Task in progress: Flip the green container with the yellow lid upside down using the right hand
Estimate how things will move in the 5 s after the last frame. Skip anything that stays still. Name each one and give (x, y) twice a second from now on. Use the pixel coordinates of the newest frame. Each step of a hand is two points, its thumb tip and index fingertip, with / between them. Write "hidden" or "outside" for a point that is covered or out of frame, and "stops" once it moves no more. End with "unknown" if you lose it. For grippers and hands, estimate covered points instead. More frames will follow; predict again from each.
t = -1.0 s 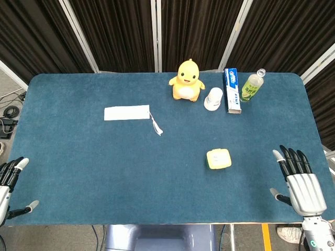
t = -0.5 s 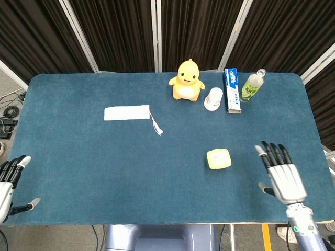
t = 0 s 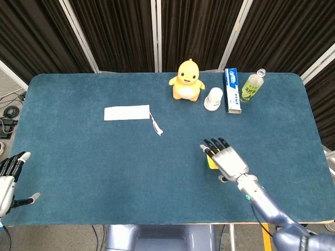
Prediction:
green container with yellow lid: (218, 159) (218, 159) (218, 158) (206, 154) (203, 155) (204, 164) (208, 166) (208, 166) (208, 166) (207, 166) (205, 164)
left hand: (39, 194)/(29, 153) (39, 193)/(29, 153) (39, 193)/(29, 152) (41, 195)/(32, 154) (42, 195)/(34, 154) (44, 196)/(37, 155) (45, 197)/(39, 156) (47, 197)/(41, 156) (45, 196)/(38, 155) stops
right hand: (220, 177)/(201, 146) (210, 168)/(196, 145) (211, 165)/(205, 147) (209, 164)/(200, 141) (203, 165)/(200, 143) (204, 173)/(200, 147) (218, 181)/(213, 145) (221, 184)/(204, 153) (203, 177)/(188, 160) (200, 176)/(189, 166) (198, 173)/(185, 162)

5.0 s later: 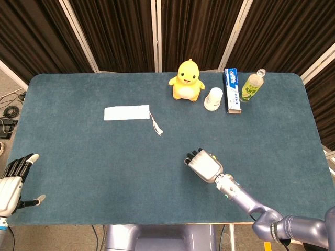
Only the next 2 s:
green container with yellow lid: (205, 164) (202, 166) (206, 169) (215, 173) (217, 174)
right hand: (198, 173)/(185, 162) (195, 173)/(188, 162) (199, 175)/(195, 166) (219, 180)/(215, 169) (236, 181)/(229, 154)

